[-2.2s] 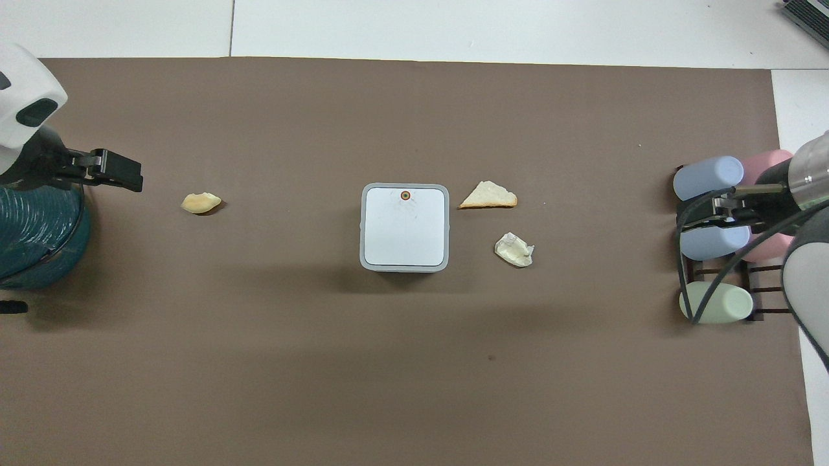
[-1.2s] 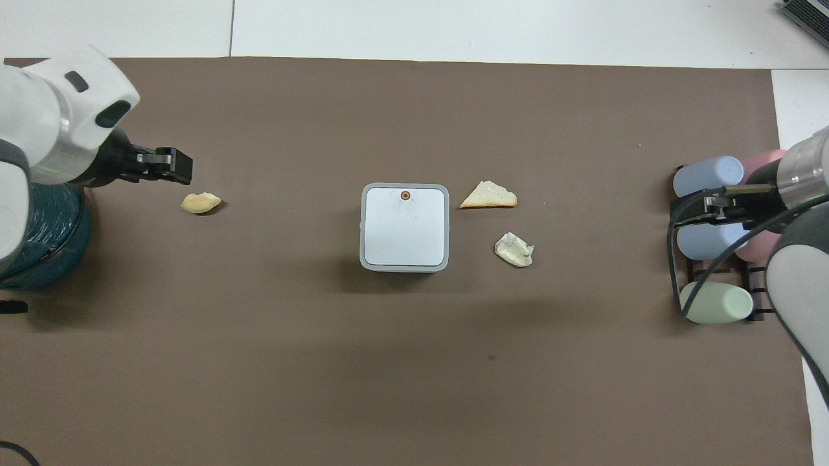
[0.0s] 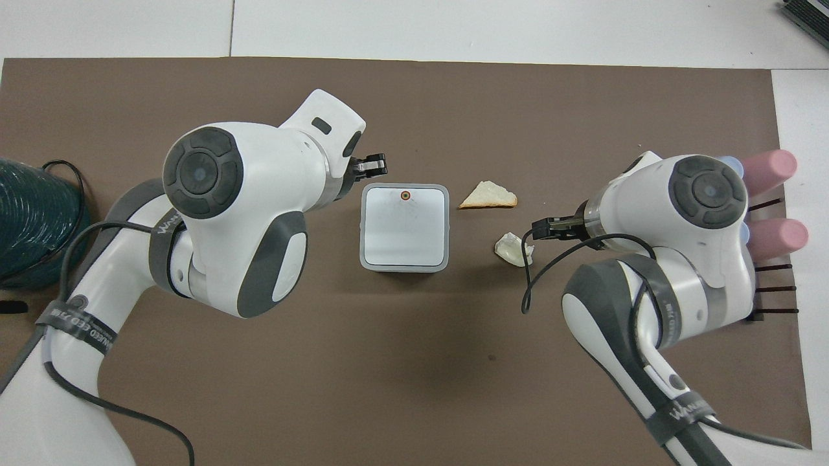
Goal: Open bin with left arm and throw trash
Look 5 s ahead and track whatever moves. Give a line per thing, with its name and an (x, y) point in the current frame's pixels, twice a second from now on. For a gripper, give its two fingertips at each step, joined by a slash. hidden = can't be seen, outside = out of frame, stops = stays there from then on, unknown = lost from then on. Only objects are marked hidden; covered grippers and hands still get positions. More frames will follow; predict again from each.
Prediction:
white bin lid: (404, 227) (404, 227) (404, 227) (404, 236) (404, 256) stops
whitish crumpled scrap: (514, 250) (514, 250) (518, 247) (523, 239) (510, 211) (467, 186) (415, 204) (416, 236) stops
small yellowish bread scrap: hidden (201, 203) (201, 203) (201, 203) hidden (201, 203) (201, 203) (201, 203) (201, 208) (200, 203) (216, 186)
robot's left gripper: (366, 168)/(360, 169) (399, 202)/(394, 203) (411, 212)/(406, 213) (411, 210)/(404, 211) (322, 166)/(312, 169) (236, 151)/(204, 156) (197, 168)/(145, 170) (215, 198)/(168, 197) (225, 205)/(184, 203) (218, 208)/(211, 208) (210, 180)/(204, 180)
robot's right gripper: (596, 230)/(545, 233) (571, 234)/(525, 238) (550, 243)/(513, 247) (534, 243)/(532, 243) (526, 213)/(525, 213) (474, 177)/(473, 177) (422, 202)/(420, 202) (441, 221)/(405, 213) (539, 172)/(492, 165) (536, 196)/(498, 172) (527, 218)/(505, 181)

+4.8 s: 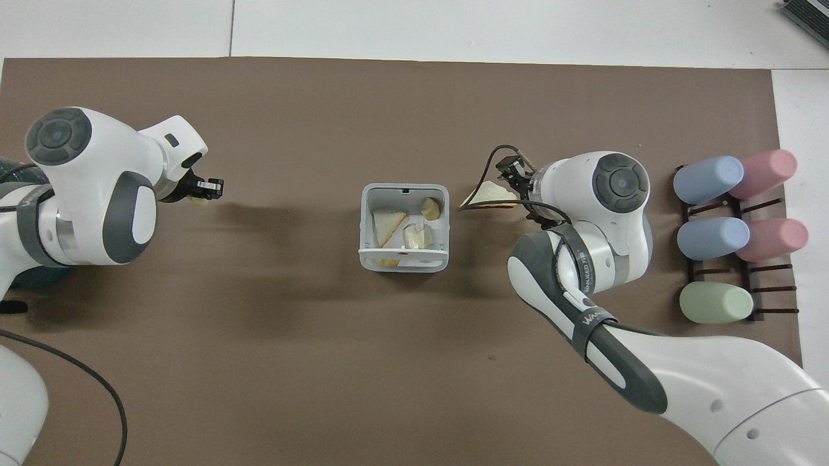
small yellowish bread scrap: (198, 194) (259, 173) (374, 199) (413, 237) (418, 243) stops
triangular bread piece: (488, 195) (488, 195) (485, 195) (488, 182) (477, 164) (436, 181) (407, 211) stops
robot's left gripper: (209, 194)/(203, 194) (276, 171)/(269, 171) (377, 193)/(371, 194) (418, 229)/(391, 229) (389, 191)/(336, 196) (234, 160)/(174, 167) (48, 159)/outside (80, 152)/(11, 146) (99, 157)/(32, 151) (103, 165)/(37, 160) (102, 171)/(36, 168)
robot's right gripper: (530, 211)/(503, 177) (524, 216)/(509, 182) (511, 206)/(505, 184) (510, 177)/(509, 170) (508, 155)/(508, 150) (460, 175)/(459, 169) (434, 213)/(429, 197) (470, 207)/(446, 159) (564, 181)/(516, 148) (633, 167)/(573, 149) (654, 193)/(589, 176)

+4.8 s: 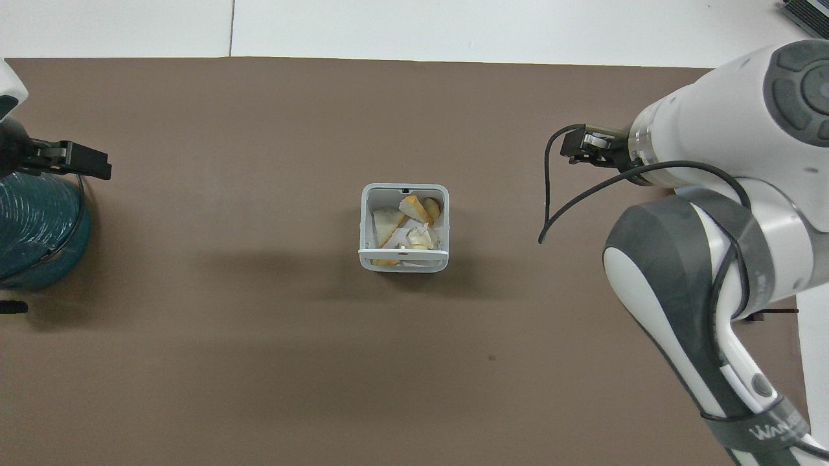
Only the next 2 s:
robot's right gripper: (636, 174)/(575, 156) (682, 205)/(612, 191) (721, 202)/(651, 191) (738, 206)/(667, 194) (757, 207)/(686, 200)

